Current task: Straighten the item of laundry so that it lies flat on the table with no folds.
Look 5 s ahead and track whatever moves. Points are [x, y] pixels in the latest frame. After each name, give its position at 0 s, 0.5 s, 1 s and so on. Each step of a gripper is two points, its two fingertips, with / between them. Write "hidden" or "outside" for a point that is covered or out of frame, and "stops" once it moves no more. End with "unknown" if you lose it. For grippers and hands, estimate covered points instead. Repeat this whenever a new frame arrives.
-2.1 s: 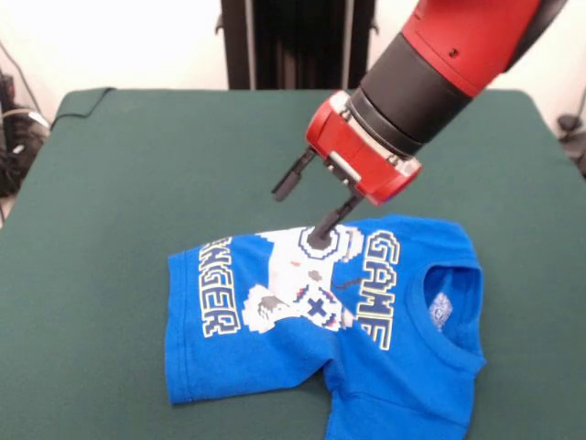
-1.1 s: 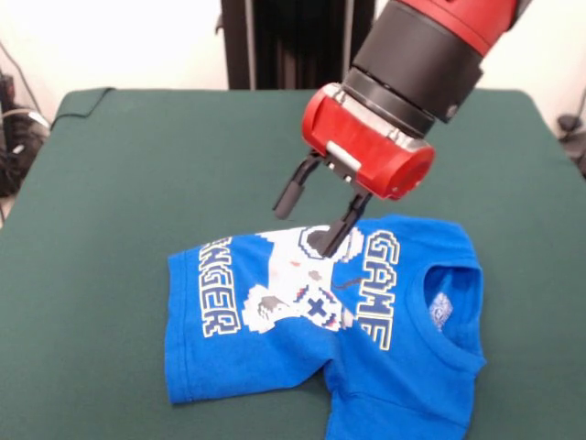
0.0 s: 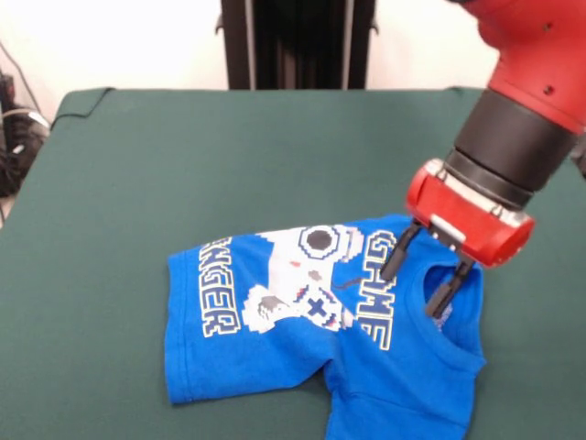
blue printed T-shirt: [340, 323] [340, 323] [339, 323] [340, 323] [342, 323] [342, 323] [342, 323] [342, 323] [342, 323] [355, 323] [388, 321]
gripper: [423, 309]/[390, 281] [424, 322]/[393, 295] [407, 328]/[380, 300] [423, 328]/[395, 301] [451, 319]/[421, 292] [471, 320]/[441, 292] [471, 330]/[443, 303] [473, 336]/[446, 309] [460, 326]/[460, 326] [478, 320]/[478, 320] [512, 293]/[512, 293]

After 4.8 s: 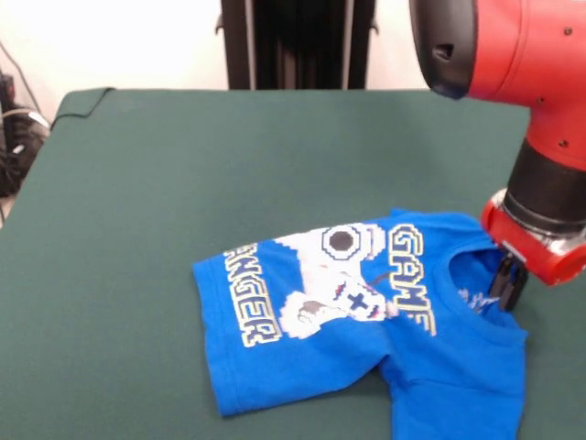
blue printed T-shirt: [378, 322] [409, 318] [454, 333] [465, 343] stops
gripper: [499, 305]/[499, 305] [529, 291]/[529, 291] outside outside outside/[577, 382] outside/[566, 342] outside/[584, 267] outside outside outside outside/[544, 242]

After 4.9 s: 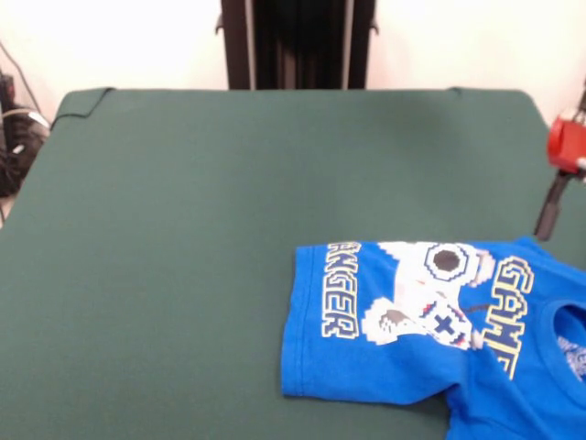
gripper: outside/[547, 241] [521, 278]/[488, 258] [487, 270]/[459, 250] [504, 241]/[476, 223] [547, 227]/[514, 209] [542, 231]/[511, 213] [532, 239]/[503, 221] [520, 252]/[492, 234] [521, 253]/[492, 234] [528, 258]/[499, 239] [528, 263]/[500, 243]

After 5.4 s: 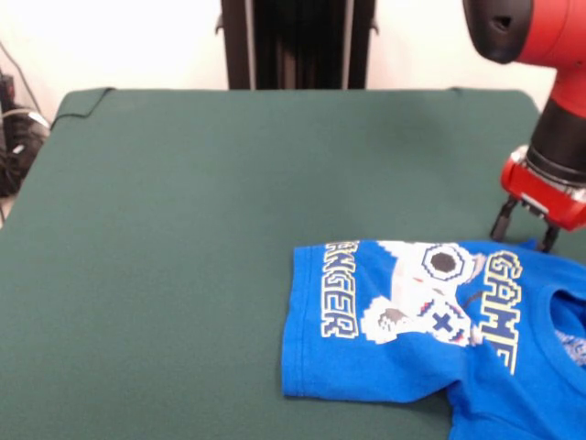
blue printed T-shirt: [464, 342] [464, 342] [464, 342] [470, 315] [474, 271] [466, 252] [457, 276] [461, 270] [463, 259] [459, 257] [453, 258]
gripper: [529, 263]/[501, 243] [528, 260]/[527, 259] [530, 261]/[530, 261] [523, 219]/[523, 219] [535, 49]/[535, 49] [510, 100]/[510, 100] [479, 227]/[479, 227] [515, 184]/[515, 184] [550, 151]/[550, 151] [523, 180]/[523, 180] [434, 179]/[434, 179]

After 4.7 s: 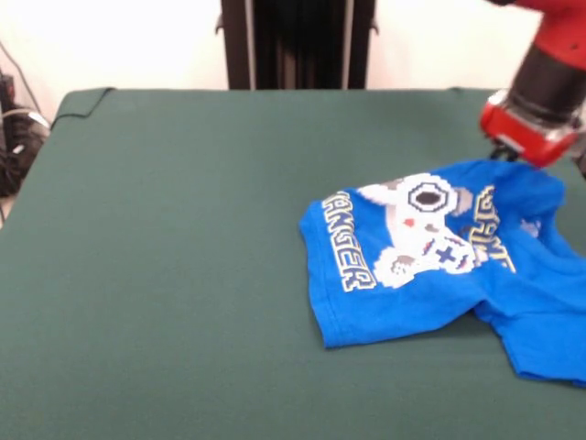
blue printed T-shirt: [457, 258] [450, 258] [441, 240] [441, 243] [441, 247] [439, 244] [433, 236] [427, 227] [419, 212] [413, 197] [411, 198]
gripper: [472, 190]/[472, 190] [407, 137]/[407, 137] [411, 80]/[411, 80] [428, 154]/[428, 154] [415, 161]/[415, 161] [409, 129]/[409, 129] [391, 112]/[391, 112] [381, 103]/[381, 103] [383, 83]/[383, 83] [373, 60]/[372, 37] [369, 57]/[369, 35]

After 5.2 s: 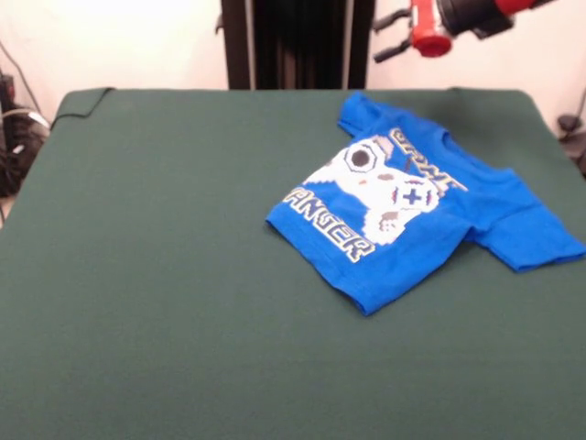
gripper: [369, 57]/[370, 35] [364, 11]/outside outside [351, 50]/[351, 28] [379, 87]/[376, 65] [428, 120]/[417, 97] [460, 154]/[442, 129] [450, 198]/[433, 171] [409, 226]/[392, 198] [394, 257]/[376, 228] [407, 289]/[388, 260]

